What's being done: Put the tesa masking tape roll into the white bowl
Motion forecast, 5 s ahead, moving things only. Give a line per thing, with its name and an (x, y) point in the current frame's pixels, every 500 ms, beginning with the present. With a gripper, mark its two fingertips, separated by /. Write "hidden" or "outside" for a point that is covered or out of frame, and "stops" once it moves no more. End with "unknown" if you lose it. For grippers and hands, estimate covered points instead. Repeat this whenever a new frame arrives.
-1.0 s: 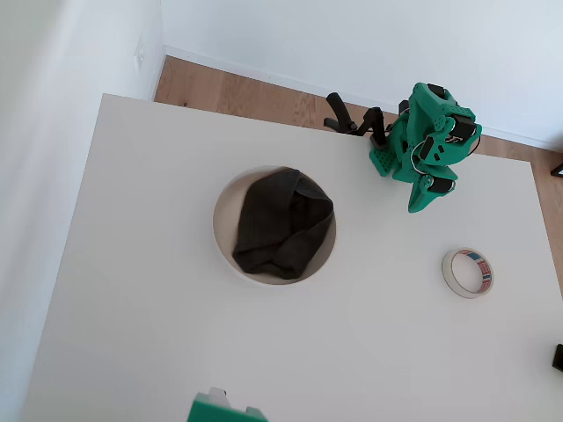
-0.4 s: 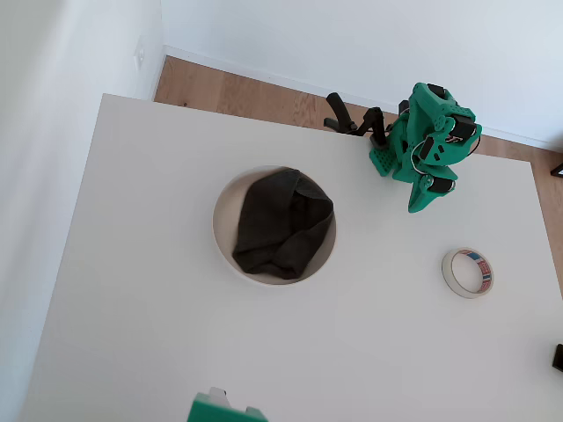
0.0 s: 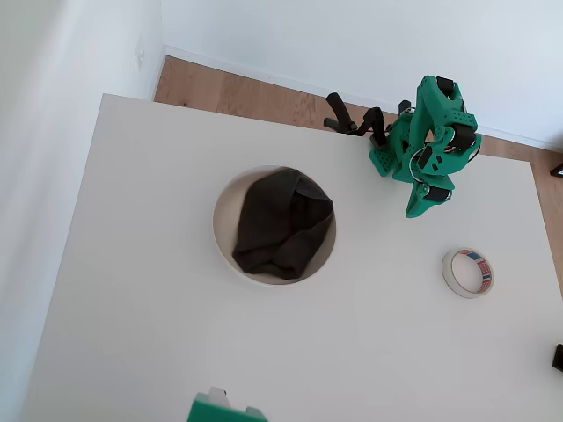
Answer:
masking tape roll: (467, 273) (467, 273) (467, 273) (467, 273) (467, 273) (467, 273) (475, 268) (489, 259) (460, 243) (404, 222) (327, 215)
gripper: (407, 218)/(407, 218) (424, 242)/(424, 242) (442, 254)/(447, 267) (456, 253)/(466, 271) (466, 244)/(476, 262) (458, 242)/(466, 258) (462, 237)/(468, 249) (467, 235)/(469, 238) (481, 229)/(483, 231) (396, 215)/(396, 216) (306, 214)/(305, 214)

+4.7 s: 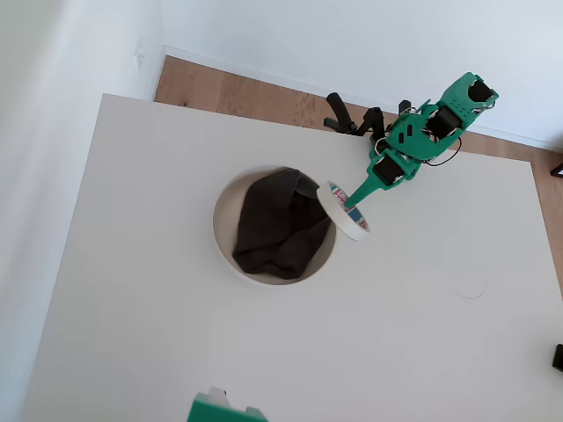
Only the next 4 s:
masking tape roll: (343, 210) (316, 218) (289, 226) (262, 234) stops
gripper: (344, 207)/(344, 208) (299, 214)/(297, 215) (299, 216)/(293, 216) (333, 224)/(333, 224) (442, 223)/(442, 223) (422, 214)/(422, 214) (418, 213)/(418, 213) (412, 212)/(412, 212) (411, 212)/(411, 213)

